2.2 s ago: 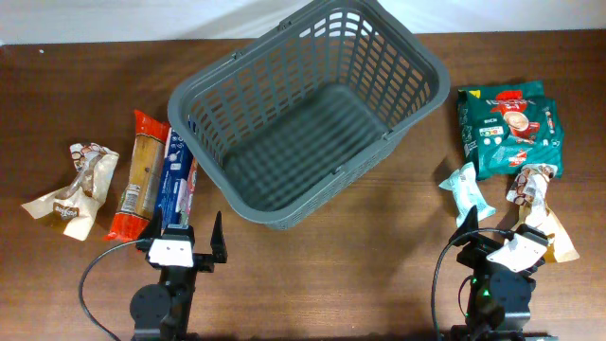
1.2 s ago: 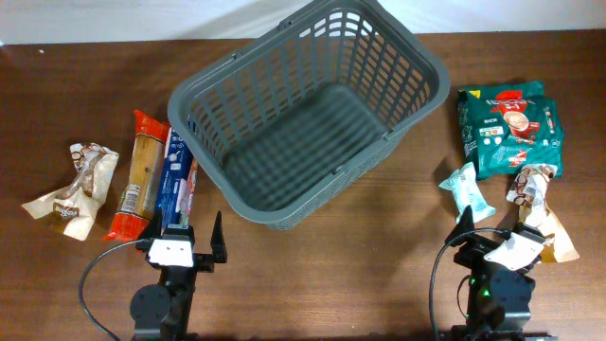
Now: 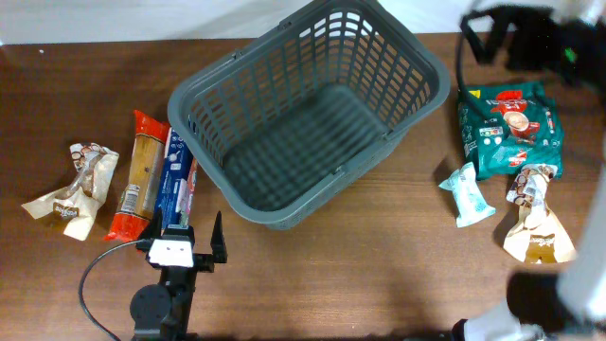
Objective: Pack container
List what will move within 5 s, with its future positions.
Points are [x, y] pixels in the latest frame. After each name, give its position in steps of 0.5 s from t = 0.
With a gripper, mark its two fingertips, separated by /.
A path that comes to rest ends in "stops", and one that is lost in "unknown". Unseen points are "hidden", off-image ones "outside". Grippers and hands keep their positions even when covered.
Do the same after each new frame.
grey plastic basket: [309, 112] [309, 112] [309, 112] [309, 112] [303, 106] [301, 89] [301, 82] [304, 78] [307, 73] stops
robot's right gripper: [459, 20]/[512, 22] [418, 67]/[460, 66] [422, 74]/[448, 70] [408, 74]/[433, 69] [413, 78]/[420, 77] [412, 83]/[418, 85] [412, 90]/[418, 91] [411, 89]/[416, 91] [413, 79]/[444, 85] [490, 27]/[534, 28] [550, 78]/[603, 95]

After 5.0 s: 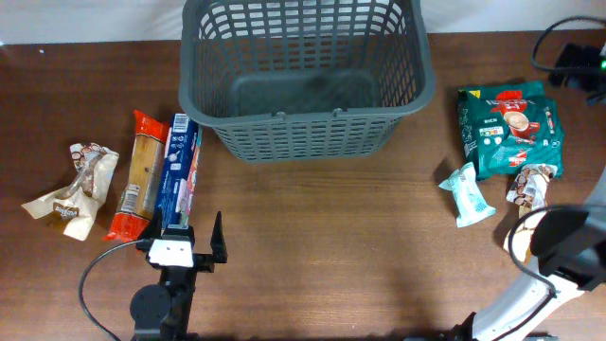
green Nescafe coffee bag: [510, 130] [509, 130] [508, 131] [499, 128] [488, 126] [485, 124] [494, 116] [541, 84] [545, 41] [454, 23] [363, 40]
robot's right gripper: [550, 78]/[603, 95] [530, 103]/[577, 105] [515, 130]/[538, 134] [518, 132]/[523, 134] [499, 131]/[527, 144] [501, 130]/[501, 131] [508, 125]/[508, 125] [562, 71]/[563, 71] [589, 11]/[589, 11] outside [368, 5]/[368, 5]

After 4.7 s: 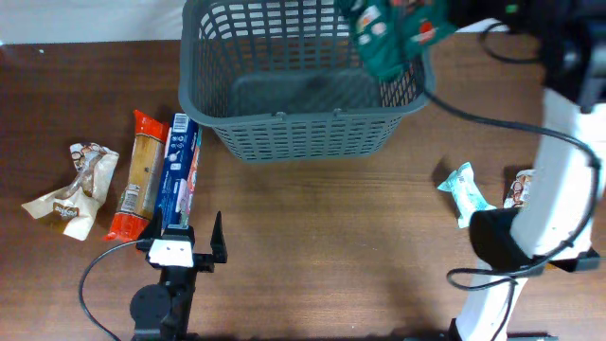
green Nescafe coffee bag: [396, 23] [354, 51] [356, 75] [338, 90] stops
beige and brown pouch: [538, 222] [538, 222] [538, 222] [538, 222] [538, 222] [538, 222] [533, 222] [538, 135] [547, 27] [342, 31] [257, 68]
robot's right gripper: outside [366, 31]/[367, 31] [347, 54]/[361, 52] [394, 5]/outside [584, 67]/outside [518, 201]/[553, 212] [513, 211]/[538, 219] [532, 175]/[533, 175] outside outside [258, 53]/[258, 53]

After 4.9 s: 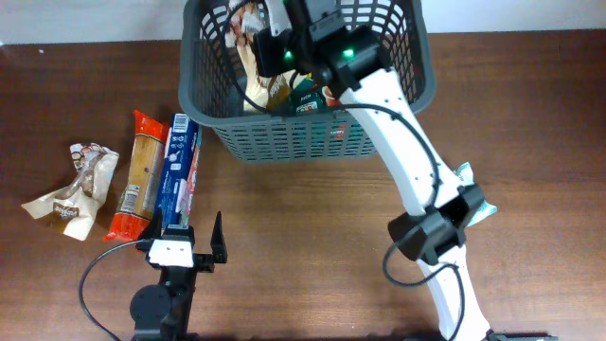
beige and brown pouch: [258, 61] [254, 97] [253, 112] stops
small light teal packet: [467, 194] [467, 194] [467, 194] [467, 194] [467, 194] [467, 193] [484, 144] [455, 45] [367, 14] [275, 36] [271, 90]
robot's right gripper: [256, 49]/[256, 49] [247, 56]/[266, 51] outside [553, 52]/[587, 66] [467, 180]/[499, 185] [456, 201]/[475, 201] [475, 161]/[477, 161] [500, 0]/outside outside [277, 45]/[277, 45] [269, 61]/[295, 59]

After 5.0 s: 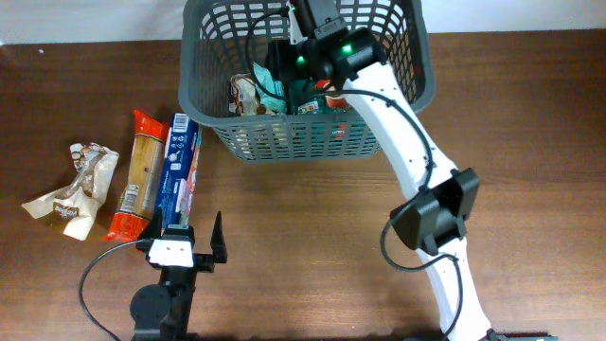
blue tissue multipack: [177, 175] [177, 175] [177, 175] [177, 175] [177, 175] [177, 175] [177, 175] [177, 175] hidden hidden [308, 32]
robot's left gripper: [166, 209]/[217, 212] [166, 209]/[217, 212] [166, 209]/[218, 212] [175, 231]/[222, 227] [98, 187]/[153, 167] [124, 162]/[164, 158] [151, 182]/[184, 181] [179, 184]/[184, 184] [150, 137]/[156, 137] outside/[129, 4] [287, 2]/[288, 9]
robot's right gripper: [269, 61]/[295, 59] outside [567, 22]/outside [518, 77]/[556, 109] [514, 84]/[552, 116] stops

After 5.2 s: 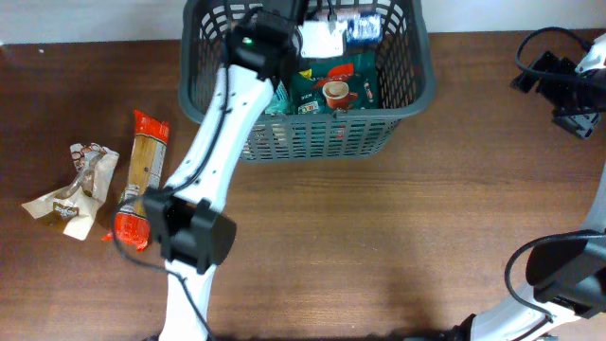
blue tissue multipack: [308, 32] [294, 62] stops
orange spaghetti pack: [139, 178] [139, 178] [139, 178] [139, 178] [139, 178] [142, 173] [115, 71] [253, 12] [298, 34] [308, 72] [311, 81]
beige and brown pouch: [76, 192] [76, 192] [76, 192] [76, 192] [72, 186] [62, 170] stops
robot's left gripper: [294, 29]/[295, 36] [271, 1]/[291, 48] [55, 46]/[128, 68] [90, 136]/[141, 136] [134, 162]/[167, 164] [157, 161]/[158, 161] [115, 56]/[120, 57] outside [321, 62]/[321, 67] [309, 24]/[319, 65] outside/[146, 27]

